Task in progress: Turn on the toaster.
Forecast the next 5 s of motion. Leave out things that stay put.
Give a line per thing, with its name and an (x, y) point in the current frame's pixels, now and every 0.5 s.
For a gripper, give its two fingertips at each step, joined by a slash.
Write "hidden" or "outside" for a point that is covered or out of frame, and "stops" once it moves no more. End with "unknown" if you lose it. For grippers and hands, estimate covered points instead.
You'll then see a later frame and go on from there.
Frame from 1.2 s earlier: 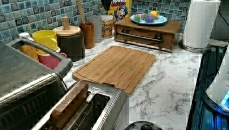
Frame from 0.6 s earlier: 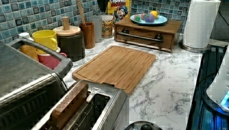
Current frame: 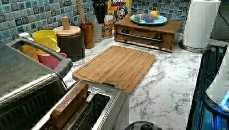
brown wooden toast slice: (69, 107) (69, 107) (69, 107) (69, 107) (69, 107) (69, 107) (69, 107) (69, 107) (69, 107) (69, 110) (69, 112)
black robot gripper: (101, 23)/(102, 22) (104, 41)/(105, 40) (111, 56)/(111, 54) (114, 61)/(115, 60) (113, 70)/(114, 68) (112, 78)/(113, 76) (111, 80)/(112, 78) (108, 81)/(109, 79) (100, 85)/(101, 83) (104, 88)/(105, 86) (111, 91)/(112, 89)

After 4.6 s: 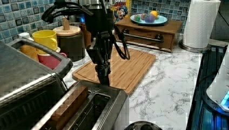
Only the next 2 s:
brown wooden toast slice: (69, 111) (69, 113) (69, 116) (68, 119) (68, 121)
black robot gripper: (105, 89)/(106, 87) (110, 92)/(111, 90) (110, 96)/(111, 93) (109, 99)/(110, 97) (108, 101)/(109, 99)

